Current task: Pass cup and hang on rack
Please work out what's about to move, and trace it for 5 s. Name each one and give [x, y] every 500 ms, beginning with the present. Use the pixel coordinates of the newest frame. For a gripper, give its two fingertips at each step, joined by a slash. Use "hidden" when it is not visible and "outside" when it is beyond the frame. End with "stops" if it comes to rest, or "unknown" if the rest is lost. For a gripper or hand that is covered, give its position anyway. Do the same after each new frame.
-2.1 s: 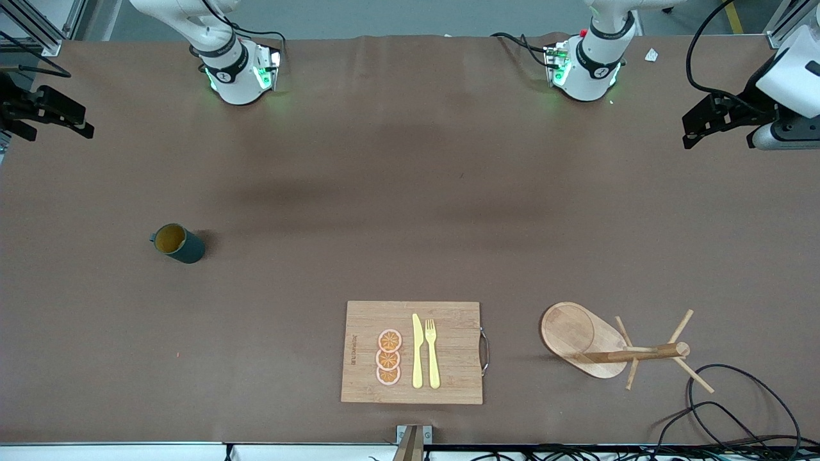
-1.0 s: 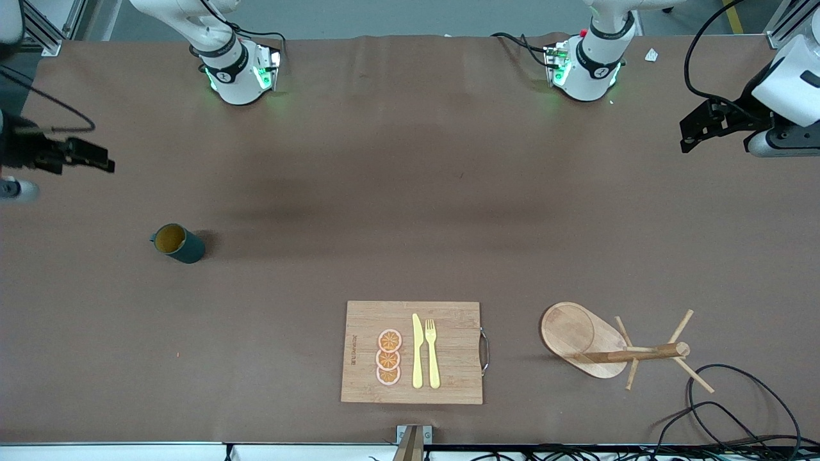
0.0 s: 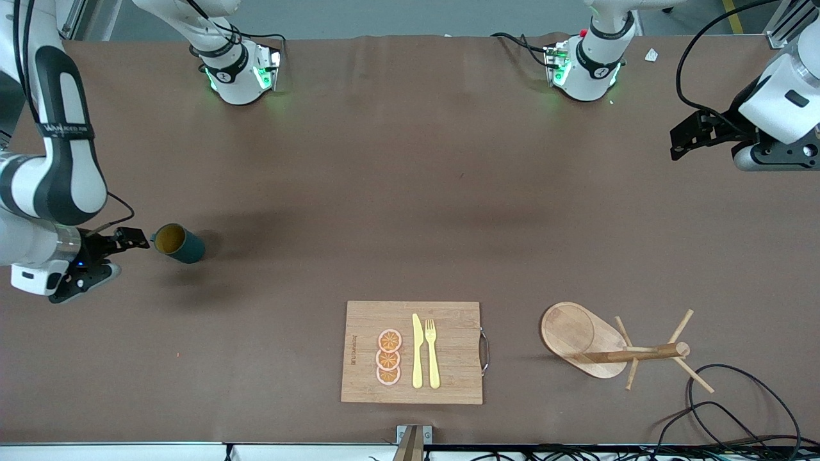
dark teal cup with yellow interior: [179, 243] [179, 243] [179, 243] [187, 240] [222, 229] [284, 218] [337, 213] [389, 209] [414, 207] stops
robot's left gripper: [675, 156]/[731, 156] [675, 155]/[731, 155] [675, 155]/[732, 155] [684, 155]/[741, 154] [689, 156]/[745, 154] [689, 156]/[746, 154] [691, 157]/[747, 155] [688, 163]/[743, 162] [688, 163]/[743, 162] [681, 163]/[736, 162] [594, 155]/[647, 157]
robot's right gripper: [110, 263]/[145, 244] [134, 269]/[165, 250] [152, 259]/[174, 243] [165, 248]/[166, 247] [194, 235]/[196, 234] [279, 218]/[281, 218] [354, 204]/[356, 204] [395, 198]/[397, 198] [400, 205]/[402, 205] [389, 210]/[413, 205] [322, 218]/[360, 206]

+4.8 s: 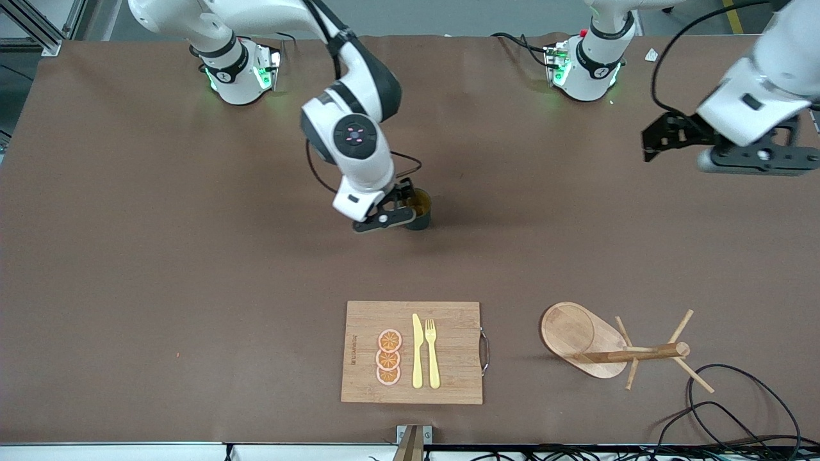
robot's left gripper: [647, 158]/[703, 160] [546, 163]/[596, 163] [457, 157]/[503, 152] [392, 167]/[431, 158] [361, 180]/[394, 168] [367, 189]/[396, 173] [377, 192]/[403, 174] [378, 198]/[403, 179] [387, 200]/[409, 182] [393, 204]/[413, 188] [396, 205]/[411, 193]
robot's right gripper: [367, 210]/[402, 201] [255, 228]/[295, 220] [148, 232]/[190, 234] [103, 213]/[148, 218] [83, 205]/[131, 210] [85, 204]/[134, 209] [52, 202]/[101, 209] [37, 172]/[87, 178] [27, 140]/[78, 146] stops

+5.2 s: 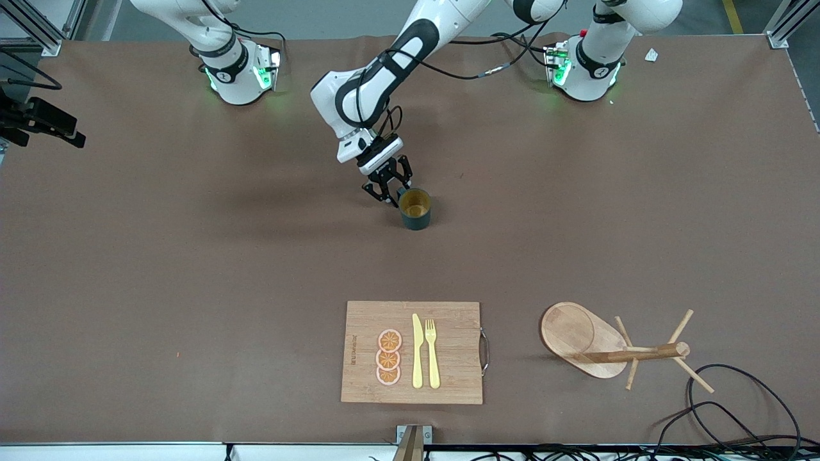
dark teal cup with yellow interior: [414, 209] [413, 211] [415, 217] [436, 234] [484, 266] [516, 298] [535, 308] [557, 319] [583, 330] [602, 340] [611, 341]
robot's left gripper: [397, 206]/[411, 194] [403, 205]/[409, 200] [399, 207]/[405, 202] [414, 220]/[421, 215] [466, 250]/[474, 244] [497, 278]/[505, 273] [523, 290]/[529, 284] [560, 305]/[564, 298] [589, 317]/[588, 309] [613, 333]/[609, 322] [624, 337]/[620, 326]

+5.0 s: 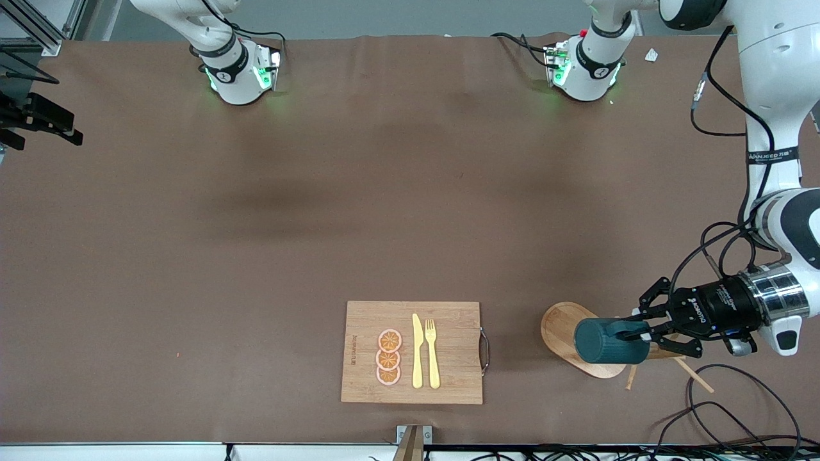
dark teal cup with yellow interior: [611, 341] [614, 341] [616, 342] [616, 340] [618, 340] [625, 342] [627, 356] stops
robot's left gripper: [625, 337]/[621, 326] [628, 339]/[624, 328] [630, 341]/[626, 330] [628, 340]/[623, 329] [628, 338]/[624, 328] [638, 340]/[634, 329] [644, 348]/[633, 322] [655, 348]/[639, 300] [612, 302]/[619, 262] [639, 251]/[676, 229] [694, 193]/[743, 182]

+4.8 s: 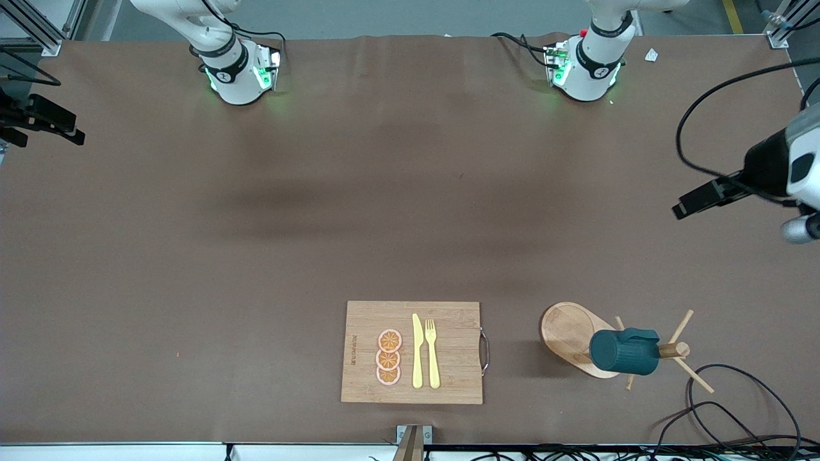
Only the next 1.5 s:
robot's left gripper: [679, 212]/[724, 198] [696, 155]/[747, 151] [684, 141]/[737, 138] [685, 140]/[740, 139]

